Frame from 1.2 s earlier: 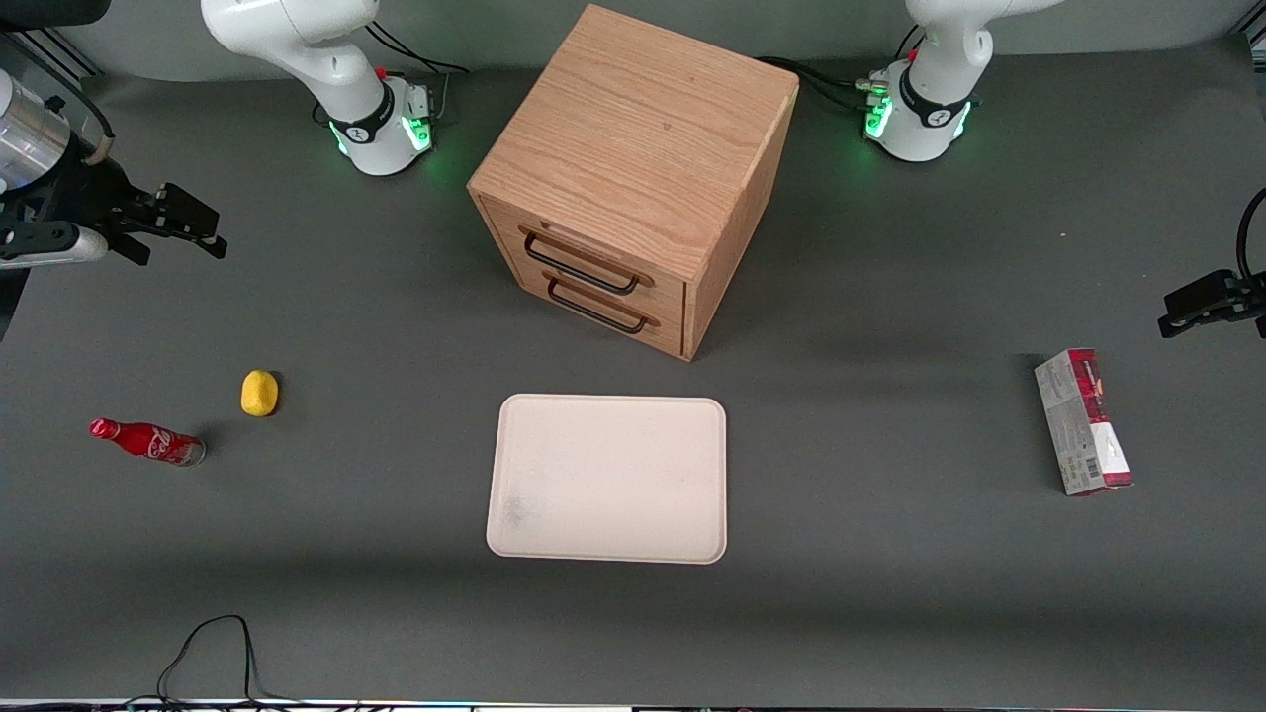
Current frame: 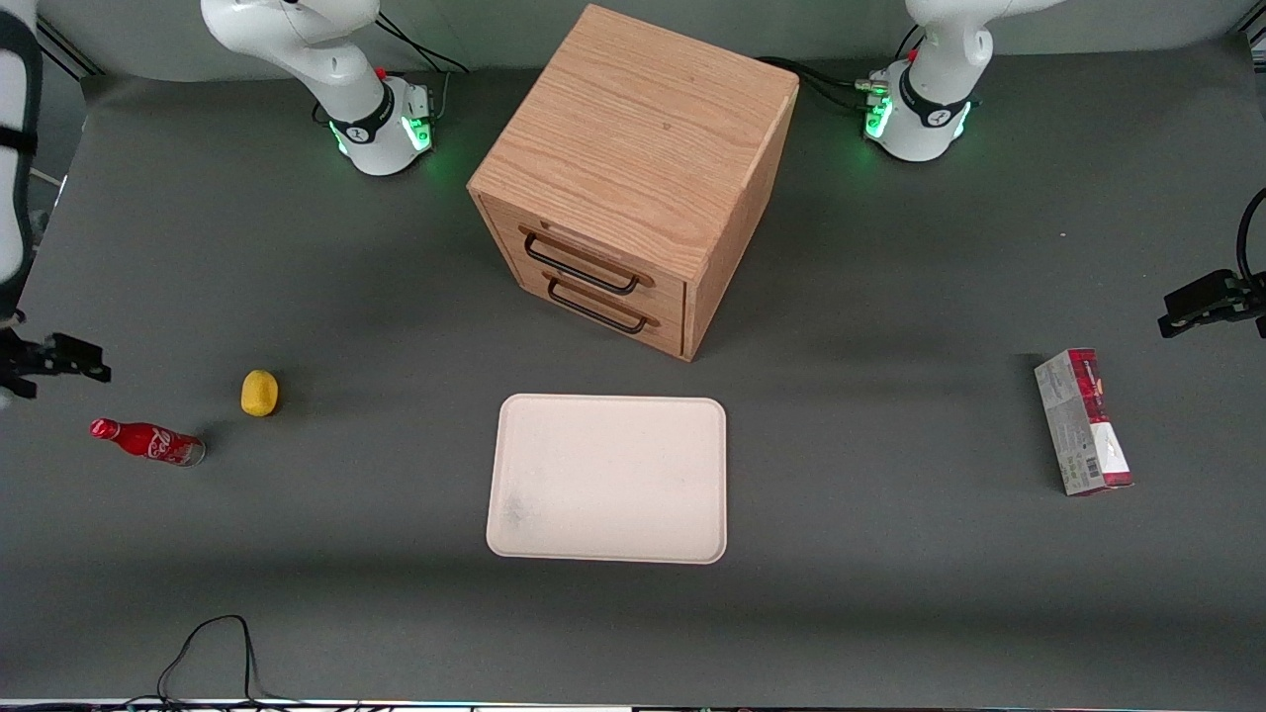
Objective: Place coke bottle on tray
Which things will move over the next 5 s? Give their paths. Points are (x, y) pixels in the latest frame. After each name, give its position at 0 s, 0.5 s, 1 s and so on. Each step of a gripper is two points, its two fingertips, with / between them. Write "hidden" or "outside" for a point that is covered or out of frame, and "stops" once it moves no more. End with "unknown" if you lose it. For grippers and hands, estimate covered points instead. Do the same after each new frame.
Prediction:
red coke bottle: (150, 441) (150, 441) (150, 441) (150, 441) (143, 444) (161, 436) (227, 419) (399, 451) (494, 501) (514, 518) (514, 518)
gripper: (39, 392)/(107, 377) (83, 429)/(142, 414) (96, 438)/(147, 422) (114, 435)/(143, 426) (107, 444)/(129, 437) (85, 429)/(110, 421) (173, 407)/(201, 401) (368, 443)/(395, 440) (480, 498)/(504, 496) (492, 509)/(517, 507) (460, 512)/(523, 508)

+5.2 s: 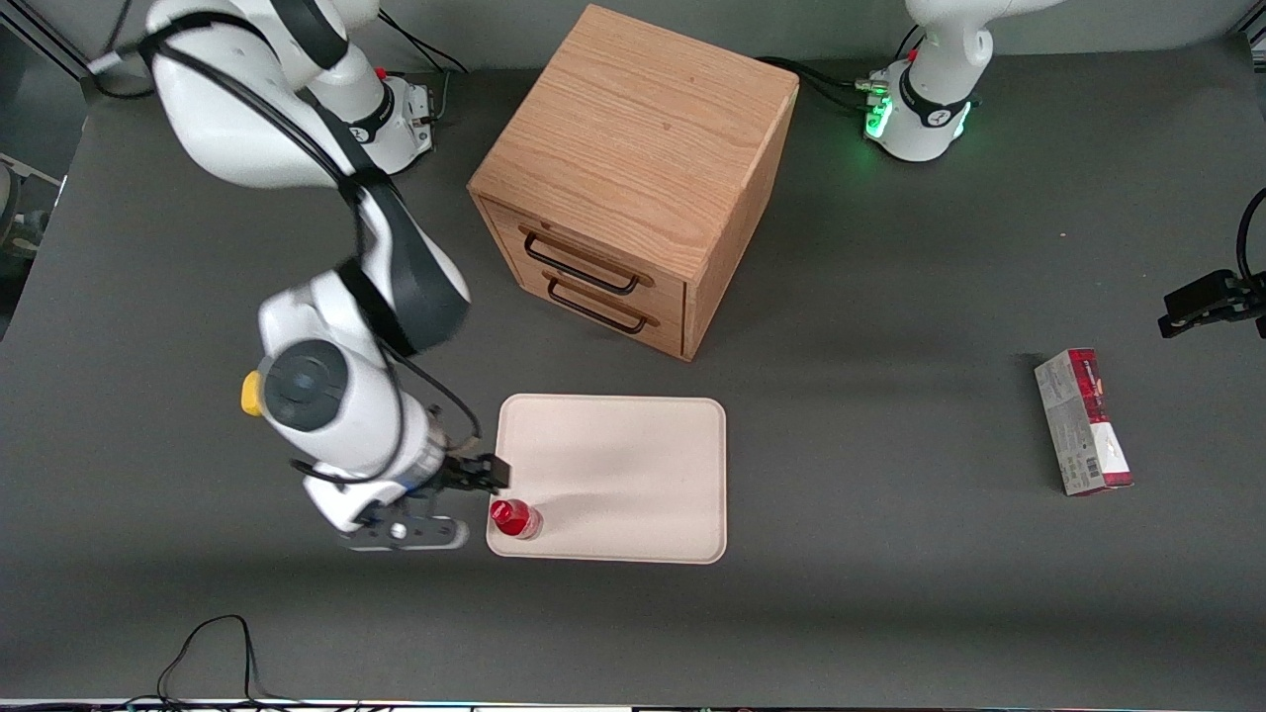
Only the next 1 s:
gripper: (427, 490)/(494, 488) (261, 401)/(329, 406) (198, 304)/(265, 305)

